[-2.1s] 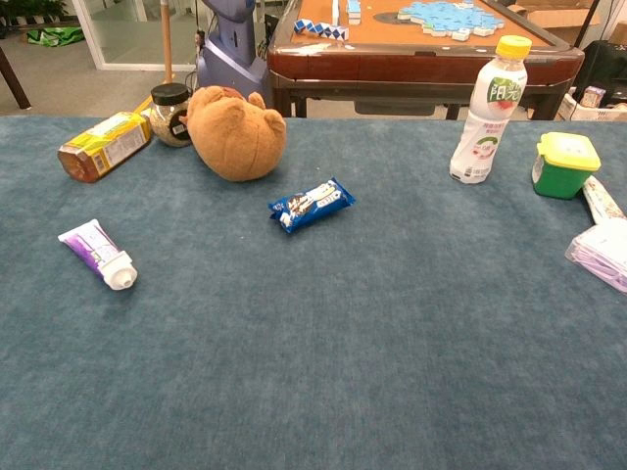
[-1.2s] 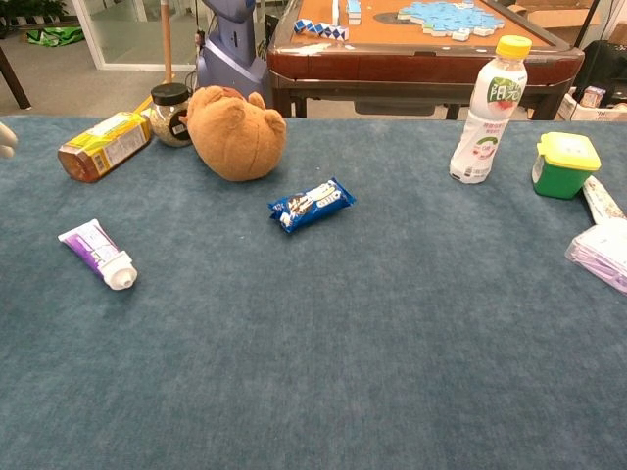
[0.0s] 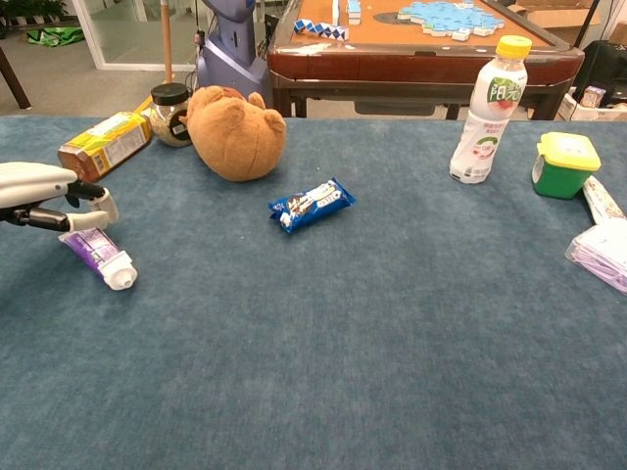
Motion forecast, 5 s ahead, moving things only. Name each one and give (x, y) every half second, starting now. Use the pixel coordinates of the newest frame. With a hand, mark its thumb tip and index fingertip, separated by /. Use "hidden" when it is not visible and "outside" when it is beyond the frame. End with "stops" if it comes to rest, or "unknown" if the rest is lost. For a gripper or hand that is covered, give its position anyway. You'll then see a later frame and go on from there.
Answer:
purple toothpaste tube with white flip cap: (100, 255) (99, 263) (98, 268) (98, 268) (98, 268) (99, 267) (104, 265) (114, 249) (143, 220) (193, 196) (211, 191)
left robot hand: (107, 219)/(116, 219) (102, 236)/(108, 242) (74, 252)/(97, 232) (67, 265)/(98, 225) (79, 279)/(108, 235) (79, 280)/(109, 242) (85, 278)/(106, 249) (96, 261)/(110, 237) (123, 231)/(139, 206) (172, 207)/(189, 179) (189, 200)/(207, 172)
right robot hand: outside outside outside outside outside outside outside outside outside (435, 163)/(350, 36) (333, 198)/(265, 98)

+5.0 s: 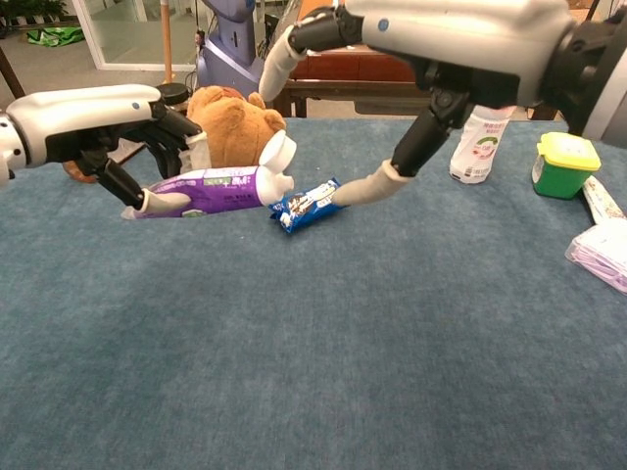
purple toothpaste tube with white flip cap: (211, 191) (210, 191) (205, 188) (200, 180) (200, 165) (209, 147) (220, 146) (224, 145) (221, 140) (218, 133) (215, 132)
left robot hand: (189, 200)/(207, 172) (189, 200)/(205, 173) (185, 194)/(200, 169) (178, 184)/(191, 162) (174, 173)/(186, 148) (180, 159)/(190, 131) (191, 159)/(200, 131) (196, 155)/(204, 127) (196, 150)/(202, 122) (192, 144)/(197, 116) (192, 142)/(196, 114)
right robot hand: (333, 198)/(265, 98) (332, 223)/(272, 136) (345, 231)/(292, 153) (341, 239)/(293, 164) (330, 220)/(288, 134) (302, 163)/(272, 40) (234, 128)/(238, 27) (189, 83)/(214, 26) (174, 60)/(206, 19) (172, 43)/(208, 4) (165, 33)/(204, 0)

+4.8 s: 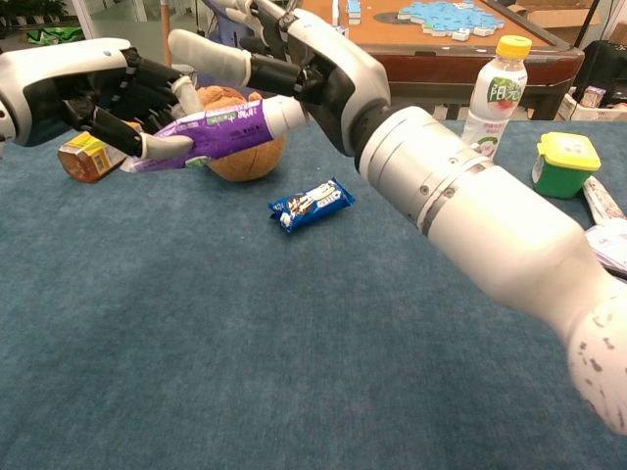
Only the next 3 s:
purple toothpaste tube with white flip cap: (218, 133) (211, 129) (204, 120) (193, 166) (192, 217) (191, 250) (187, 273)
left robot hand: (193, 144)/(197, 116) (191, 140)/(194, 111) (182, 132)/(187, 104) (173, 173)/(183, 149) (173, 218)/(187, 199) (176, 233)/(206, 213) (90, 191)/(127, 163)
right robot hand: (169, 40)/(207, 0) (159, 23)/(199, 0) (162, 0)/(209, 0) (270, 4)/(314, 0) (386, 29)/(420, 0) (466, 69)/(466, 0) (588, 132)/(573, 4)

